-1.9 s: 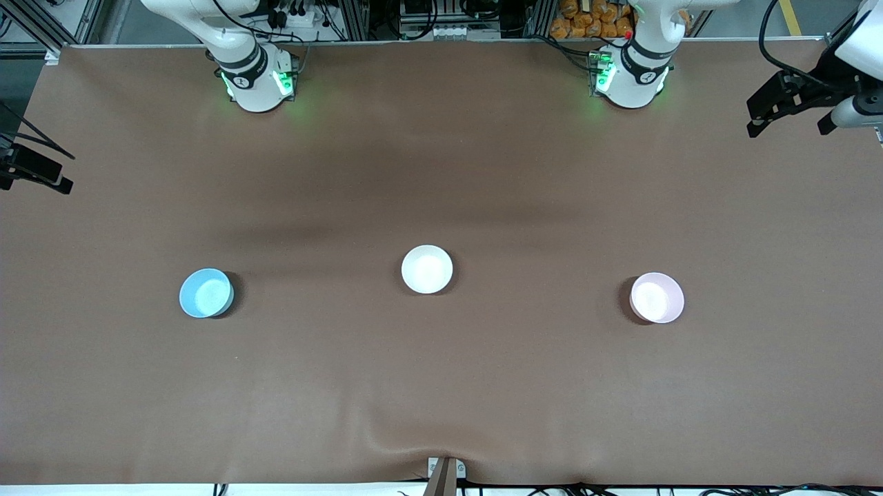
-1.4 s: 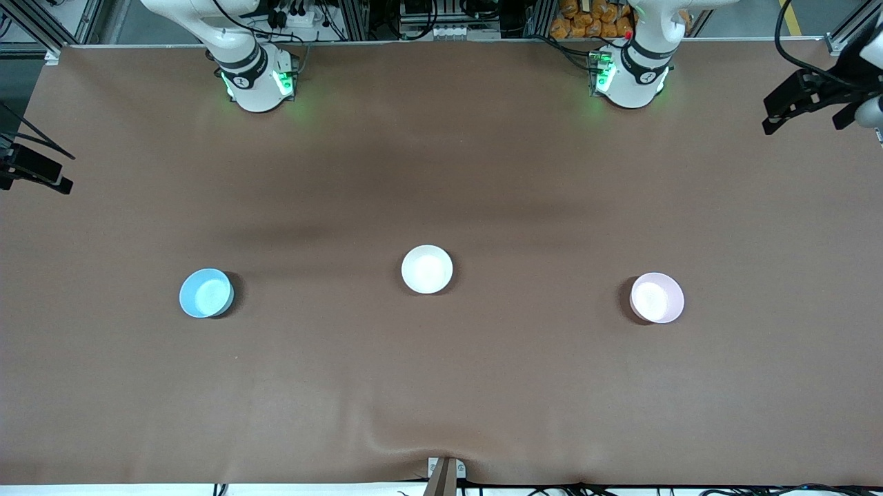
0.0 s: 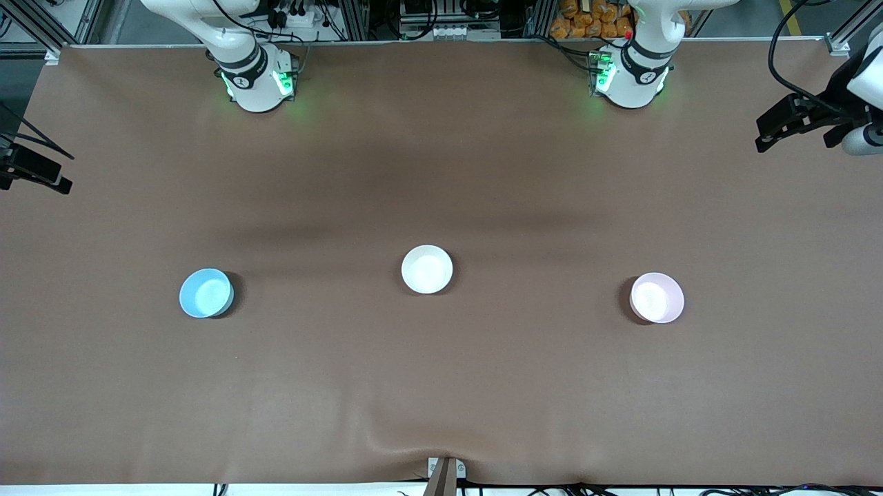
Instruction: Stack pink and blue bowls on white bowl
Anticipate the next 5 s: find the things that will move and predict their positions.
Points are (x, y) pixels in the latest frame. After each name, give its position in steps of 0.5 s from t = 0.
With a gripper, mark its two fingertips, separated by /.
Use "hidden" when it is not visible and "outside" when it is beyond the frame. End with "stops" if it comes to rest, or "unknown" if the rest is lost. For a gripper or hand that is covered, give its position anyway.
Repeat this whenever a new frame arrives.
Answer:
pink bowl: (657, 298) (657, 298) (657, 298) (657, 298) (657, 298) (657, 298) (657, 298) (651, 300) (620, 292) (541, 267) (459, 241)
robot's left gripper: (761, 147)/(824, 142) (746, 170)/(805, 165) (706, 212)/(757, 209) (688, 242)/(732, 241) (684, 268)/(724, 268) (674, 281)/(707, 282) (672, 293)/(694, 293) (670, 301)/(672, 301) (642, 296)/(643, 296) (564, 270)/(565, 270) (480, 241)/(481, 241)

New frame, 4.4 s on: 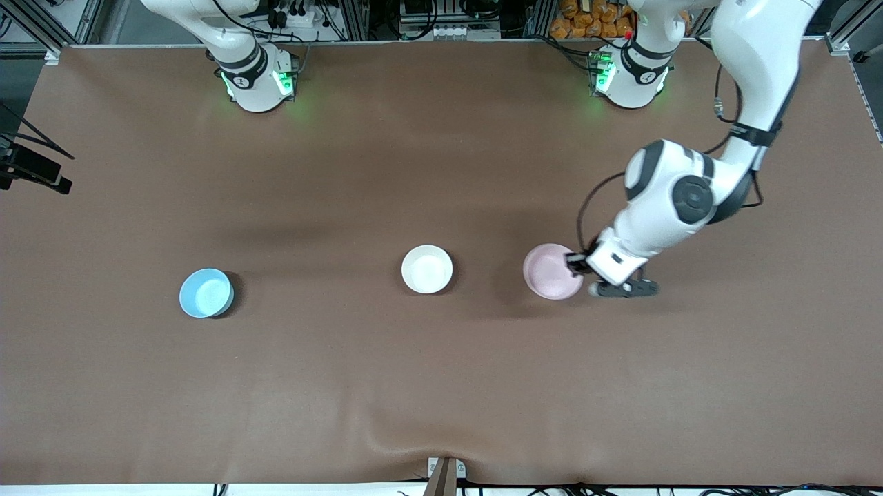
pink bowl: (553, 271) (472, 245) (430, 246) (426, 258) (427, 259) (428, 260) (428, 262) stops
robot's left gripper: (575, 274)/(576, 274) (492, 245)/(494, 244) (448, 245)/(449, 244) (447, 261)/(449, 261) (448, 261)/(450, 261) (447, 260)/(449, 260) (447, 263)/(448, 263) (440, 264)/(449, 264) (452, 274)/(491, 272) (582, 227)/(635, 227) (695, 188)/(754, 185)
robot's right gripper: (12, 184)/(67, 188) (12, 184)/(68, 188) (15, 187)/(70, 191) (44, 214)/(94, 215) (73, 236)/(119, 235) (116, 269)/(157, 269) (135, 279)/(174, 279) (156, 278)/(191, 281) (169, 278)/(202, 281) (173, 278)/(203, 282) (183, 282)/(199, 284)

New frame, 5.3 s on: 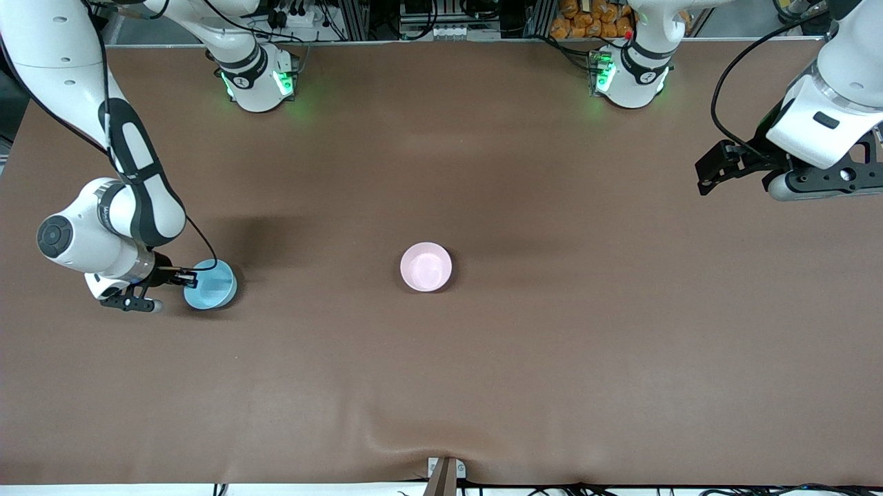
blue bowl: (210, 284) (215, 288) (289, 273) (367, 257) (397, 256) (414, 258) (427, 262) stops
robot's left gripper: (704, 190)/(763, 185) (730, 192)/(788, 184) (743, 180)/(801, 171) (741, 178)/(799, 169) (735, 179)/(793, 170) stops
robot's right gripper: (190, 283)/(193, 284) (191, 286)/(193, 286) (259, 278)/(260, 278) (359, 246)/(360, 246) (395, 248)/(396, 249) (407, 251)/(408, 252) (409, 249)/(410, 250) (402, 246)/(416, 256) (348, 257)/(377, 278) (231, 257)/(265, 271) (147, 230)/(184, 241)

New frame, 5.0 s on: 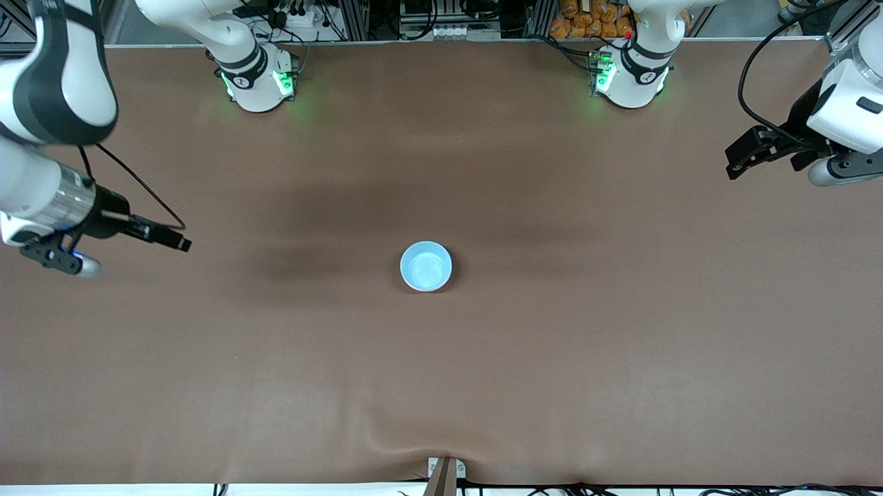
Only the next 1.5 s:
robot's right gripper: (151, 233)/(186, 245) (105, 192)/(152, 195) (54, 161)/(108, 161) (55, 163)/(109, 162)

